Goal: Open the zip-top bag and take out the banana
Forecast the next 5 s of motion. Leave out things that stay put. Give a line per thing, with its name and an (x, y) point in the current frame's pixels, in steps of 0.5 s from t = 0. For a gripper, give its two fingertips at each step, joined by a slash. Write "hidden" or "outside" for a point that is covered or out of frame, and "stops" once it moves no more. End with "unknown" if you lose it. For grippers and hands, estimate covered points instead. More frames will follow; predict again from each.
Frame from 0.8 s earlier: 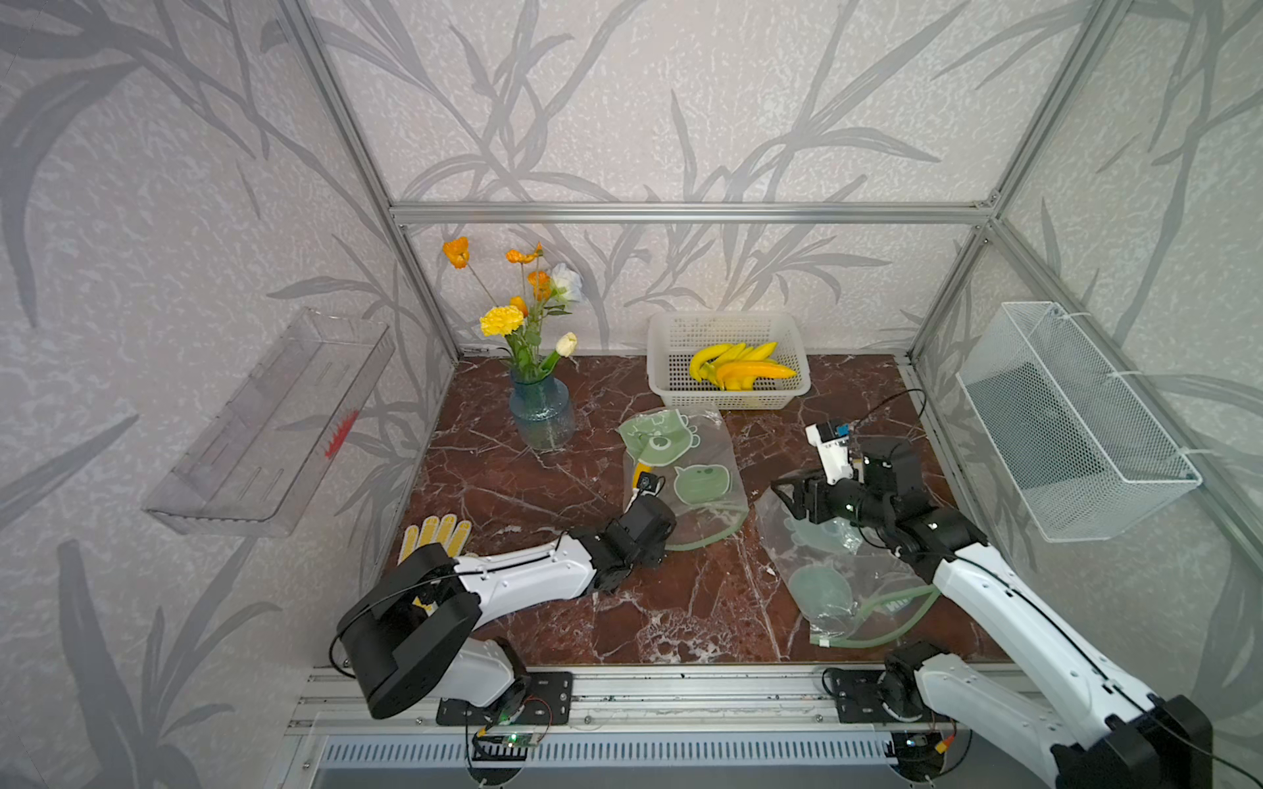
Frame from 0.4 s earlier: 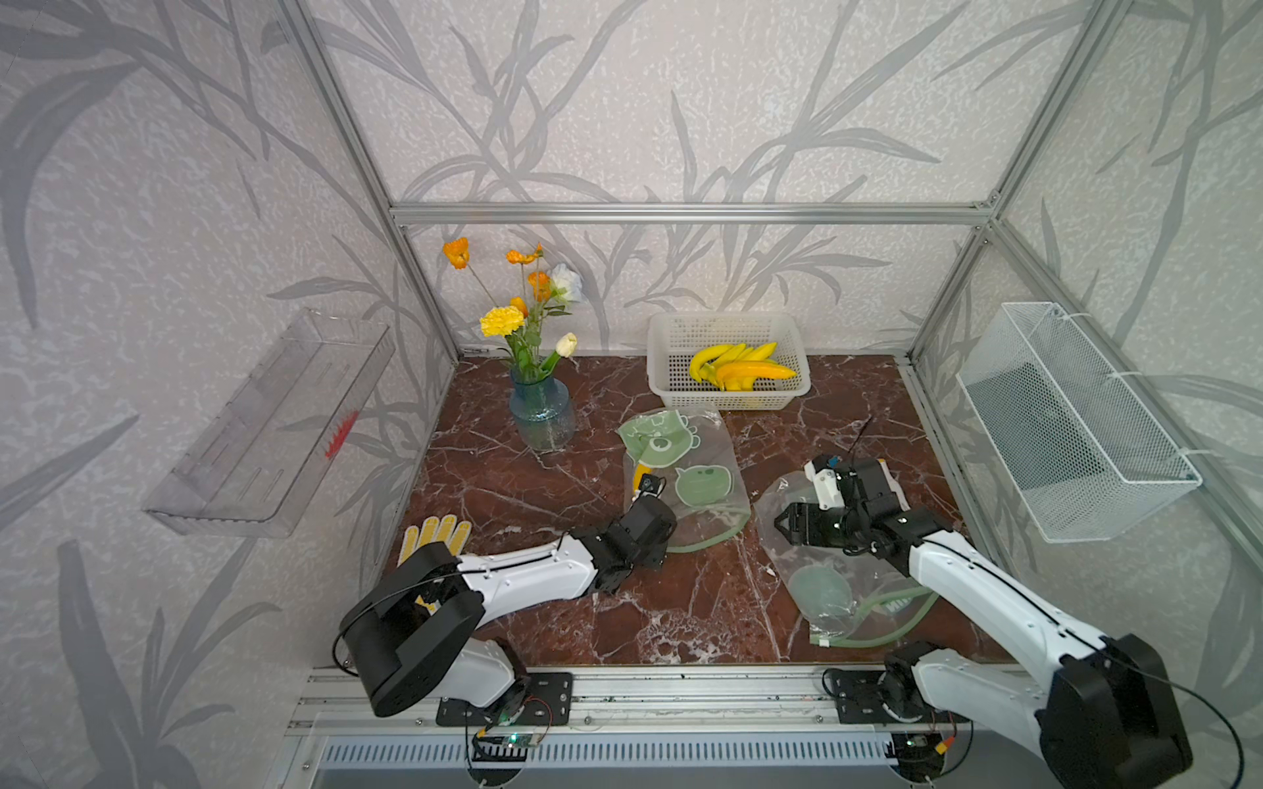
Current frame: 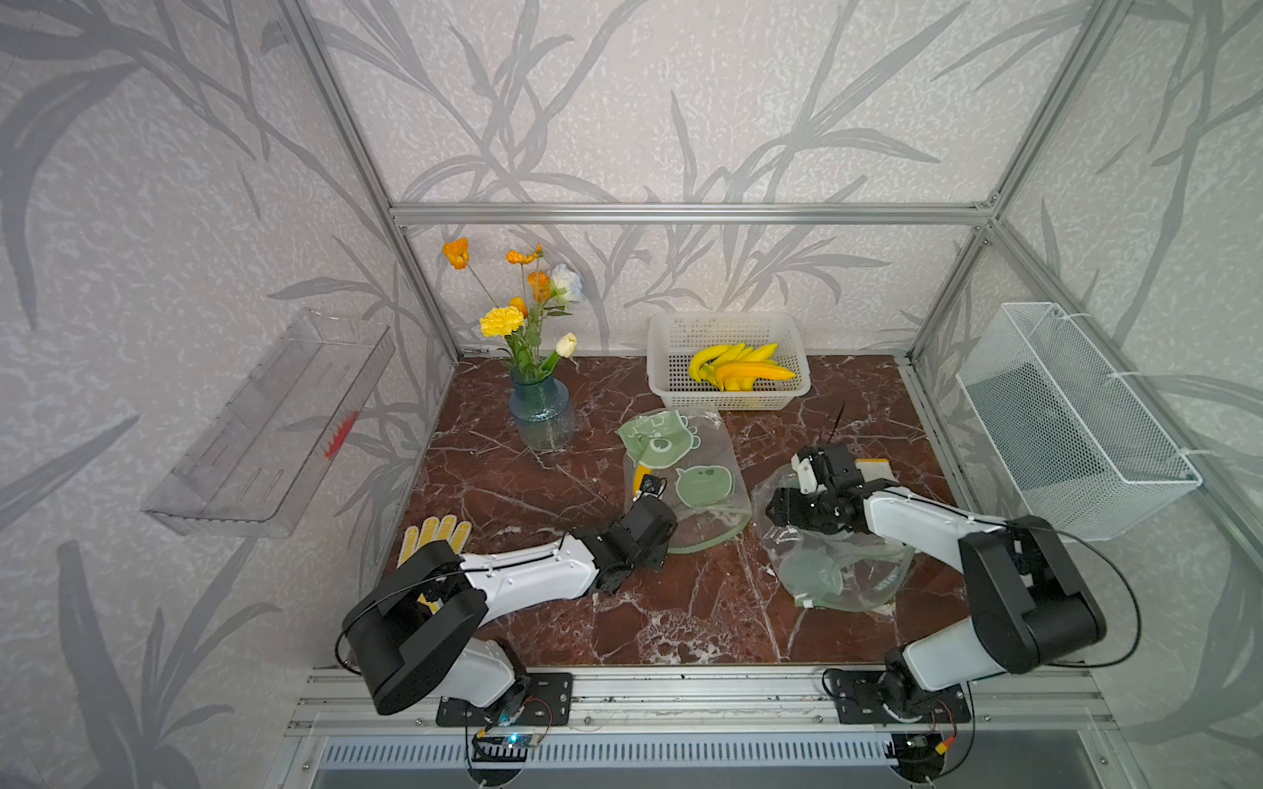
yellow banana: (643, 483) (643, 483) (643, 483) (643, 483) (643, 483) (643, 483) (642, 483) (640, 484) (653, 481) (668, 509) (671, 540)
clear zip-top bag with pale green print: (835, 540) (823, 521) (817, 512) stops
robot's right gripper: (768, 512)/(798, 517) (761, 482)/(790, 483) (757, 489)/(785, 477) (714, 558)/(733, 536) (683, 545)/(701, 524) (669, 536)/(687, 516) (657, 529)/(675, 507) (654, 526)/(666, 508) (659, 527)/(660, 526) (673, 547)/(674, 545) (682, 569)/(682, 567)

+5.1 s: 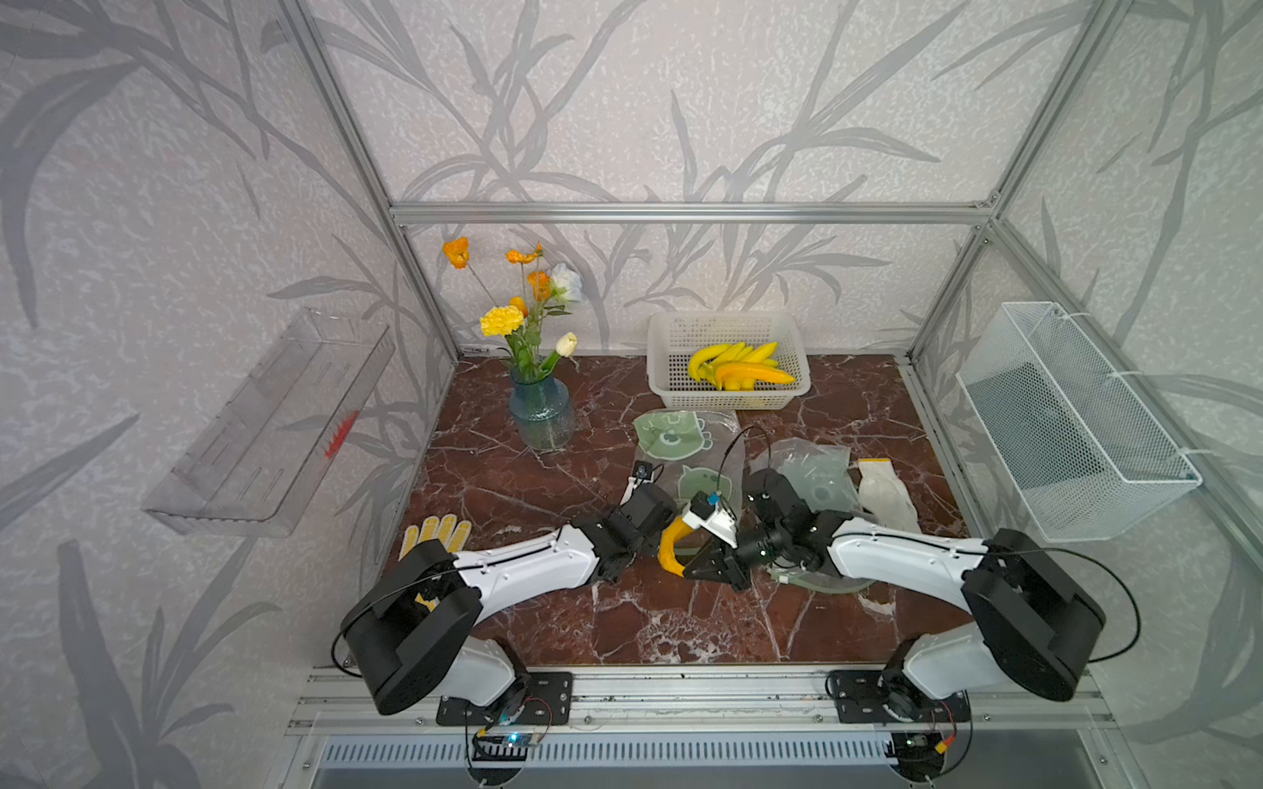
yellow banana: (671, 546) (673, 554) (712, 495) (703, 396) (701, 358) stops
robot's left gripper: (638, 517)/(640, 517) (640, 519)/(643, 520) (635, 526)/(647, 530) (613, 510)/(661, 527) (592, 499)/(643, 516) (589, 500)/(640, 516) (561, 477)/(614, 485) (519, 438)/(568, 441) (507, 452)/(557, 452) (490, 462)/(539, 455) (498, 463)/(546, 457)
robot's right gripper: (685, 575)/(685, 574) (705, 592)/(704, 590) (738, 544)/(738, 541) (709, 422)/(710, 421) (706, 368)/(707, 368) (702, 378)/(723, 374) (748, 391)/(788, 375) (814, 462)/(864, 454) (815, 468)/(864, 461) (804, 460)/(851, 452) (803, 464)/(850, 456)

